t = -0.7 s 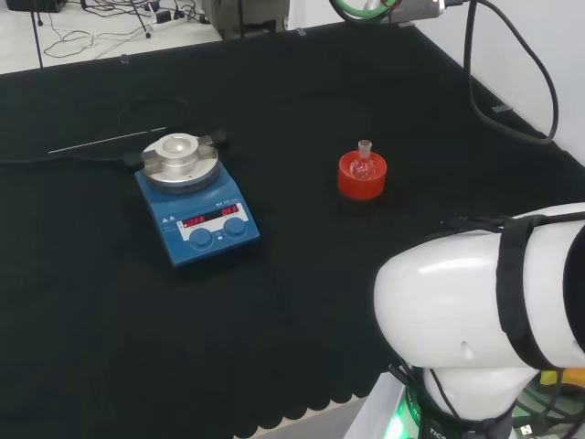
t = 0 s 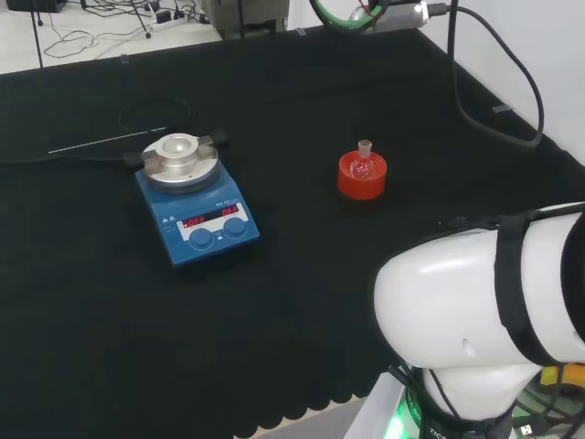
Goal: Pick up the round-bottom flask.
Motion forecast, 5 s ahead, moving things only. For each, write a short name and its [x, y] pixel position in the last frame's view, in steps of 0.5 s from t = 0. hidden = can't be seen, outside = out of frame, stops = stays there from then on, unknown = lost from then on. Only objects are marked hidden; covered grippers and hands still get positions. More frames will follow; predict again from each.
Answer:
robot's hand: outside outside [323, 5] [337, 43] [357, 87] [369, 115] [372, 124] [372, 141] [366, 146] stops

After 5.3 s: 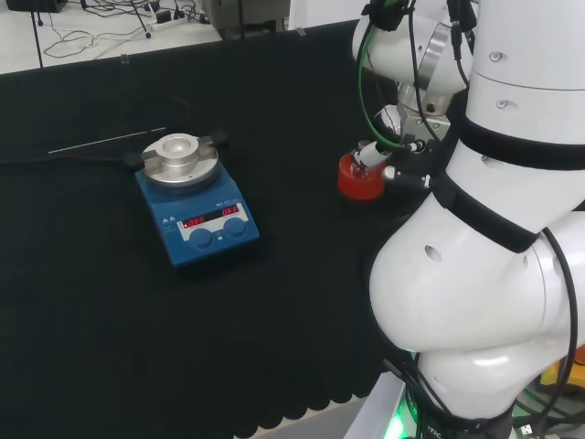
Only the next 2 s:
clear glass round-bottom flask: [363, 164] [363, 164] [362, 162] [364, 157] [365, 142]
robot's hand: [366, 148] [364, 147] [365, 150] [367, 148] [369, 134]

